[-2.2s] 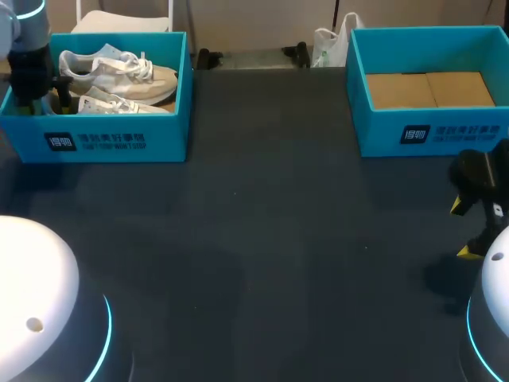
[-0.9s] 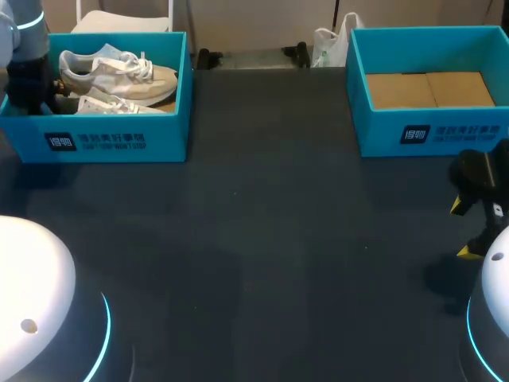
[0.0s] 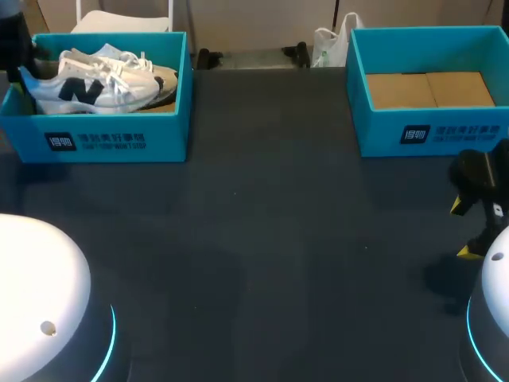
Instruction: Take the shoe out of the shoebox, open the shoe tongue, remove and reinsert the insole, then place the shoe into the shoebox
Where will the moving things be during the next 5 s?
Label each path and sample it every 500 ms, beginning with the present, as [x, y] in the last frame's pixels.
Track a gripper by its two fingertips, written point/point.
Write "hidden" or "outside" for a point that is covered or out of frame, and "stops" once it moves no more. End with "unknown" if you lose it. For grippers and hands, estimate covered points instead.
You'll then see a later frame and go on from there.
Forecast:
white sneaker with black logo: [89, 85] [77, 56] [81, 49] [101, 74] [155, 119] [183, 146] [218, 200] [241, 223] [262, 245] [284, 259] [293, 258]
robot's left gripper: [32, 89]/[24, 90] [12, 58]/[4, 58] [10, 50]/[0, 50] [31, 79]/[22, 79] [80, 121]/[70, 121] [102, 145]/[92, 145] [137, 195]/[127, 194] [162, 207]/[153, 206] [186, 226]/[177, 225] [212, 234]/[204, 232] [222, 236]/[214, 234]

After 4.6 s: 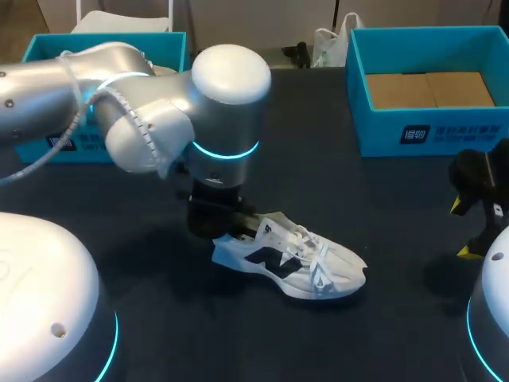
robot's left gripper: [215, 234]/[207, 232] [223, 235]/[215, 234] [228, 238]/[220, 236] [249, 232]/[212, 229] [233, 206]/[188, 216] [198, 190]/[156, 215] [170, 189]/[140, 223] [166, 191]/[145, 225] [165, 198]/[146, 232] [174, 204]/[160, 238] [182, 207]/[170, 242]

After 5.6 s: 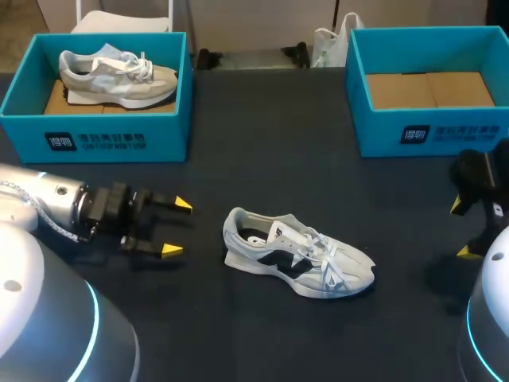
white sneaker with black logo: [297, 255] [297, 255] [297, 255] [297, 255] [297, 255] [297, 255] [297, 255] [297, 255] [297, 255] [287, 244] [282, 249]
robot's left gripper: [191, 213]/[182, 248] [200, 217]/[192, 253] [213, 219]/[203, 254] [230, 217]/[218, 250] [238, 222]/[223, 254] [246, 226]/[230, 257] [254, 228]/[239, 260] [263, 231]/[250, 263] [266, 233]/[253, 263] [253, 228]/[245, 257] [246, 234]/[242, 266]

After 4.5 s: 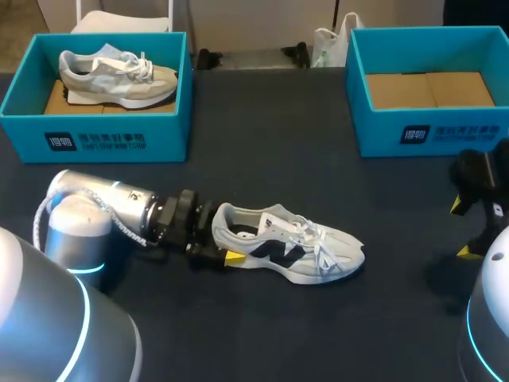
robot's left gripper: [253, 228]/[245, 257] [246, 234]/[242, 266] stops
robot's right gripper: [463, 256]/[457, 217] [463, 256]/[457, 217] [463, 256]/[457, 217] [463, 256]/[457, 217] [422, 245]/[436, 212] [396, 237]/[433, 215] [350, 239]/[399, 235] [317, 228]/[366, 226] [279, 228]/[327, 223] [260, 232]/[305, 223] [254, 235]/[297, 224]

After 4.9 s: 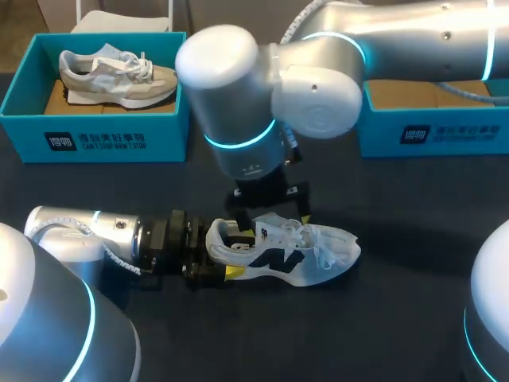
robot's right gripper: [256, 235]/[300, 224] [247, 236]/[291, 226] [249, 239]/[292, 230] [255, 242]/[296, 232] [261, 242]/[302, 232] [267, 240]/[308, 229] [268, 234]/[311, 227] [281, 229]/[304, 227] [289, 230]/[307, 229] [303, 228]/[304, 228] [326, 225]/[328, 225]

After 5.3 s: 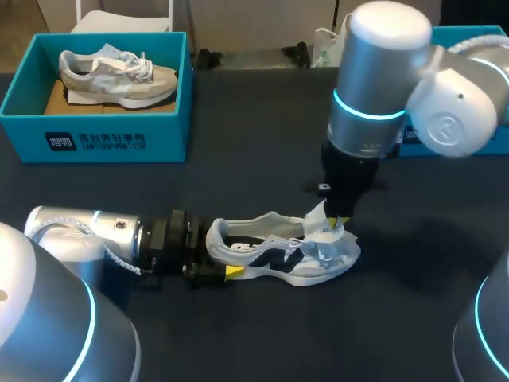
robot's right gripper: [334, 226]/[335, 226] [344, 238]/[345, 238] [348, 245]/[357, 246] [355, 237]/[371, 236] [351, 216]/[369, 208] [324, 210]/[324, 209] [287, 209]/[287, 209] [273, 214]/[273, 214] [252, 224]/[252, 224] [245, 232]/[245, 232] [248, 242]/[248, 242]

